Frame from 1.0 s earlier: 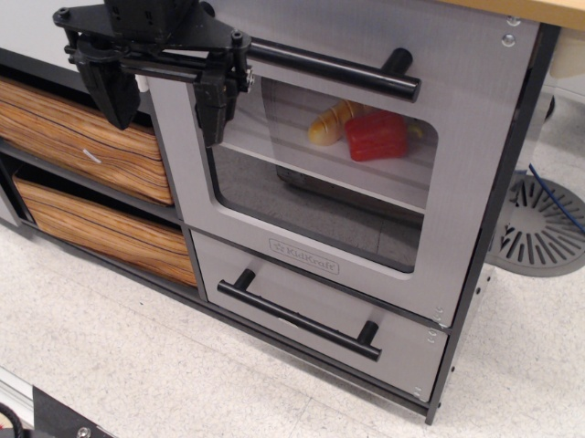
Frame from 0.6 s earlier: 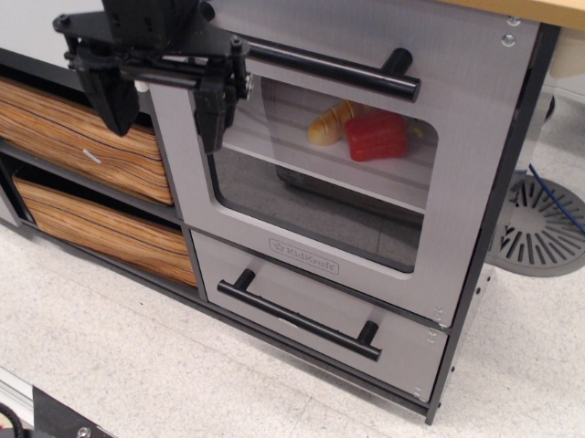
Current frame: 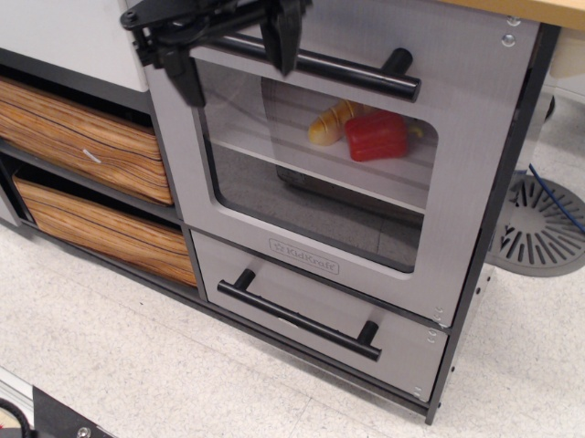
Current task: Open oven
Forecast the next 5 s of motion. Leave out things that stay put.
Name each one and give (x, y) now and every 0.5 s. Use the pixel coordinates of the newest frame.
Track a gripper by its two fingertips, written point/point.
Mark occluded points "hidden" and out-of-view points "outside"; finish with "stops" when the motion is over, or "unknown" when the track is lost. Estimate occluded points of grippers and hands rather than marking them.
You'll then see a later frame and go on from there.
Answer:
gray oven door with black handle: (313, 142) (313, 142) (313, 142) (313, 142) (300, 150) (294, 154) (294, 155) (293, 155) (292, 156) stops
black robot gripper: (198, 108)/(285, 76) (220, 88)/(285, 36) (220, 94)/(281, 44) (220, 101)/(276, 52) (211, 113)/(275, 64) (199, 102)/(276, 49) (120, 142)/(208, 116) (32, 154)/(111, 144) (0, 102)/(35, 91) (0, 68)/(8, 55) (0, 64)/(12, 49)

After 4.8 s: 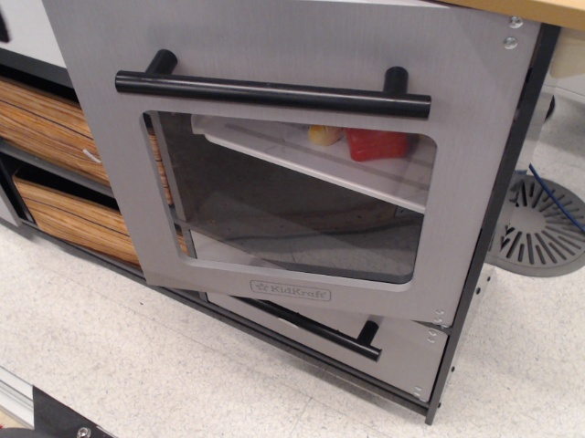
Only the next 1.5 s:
gray oven door with black handle: (292, 158) (289, 165) (281, 195) (286, 228)
black robot gripper: (0, 57)/(6, 43) (0, 74)/(20, 59) (14, 82)/(88, 80) (90, 126)/(172, 108)

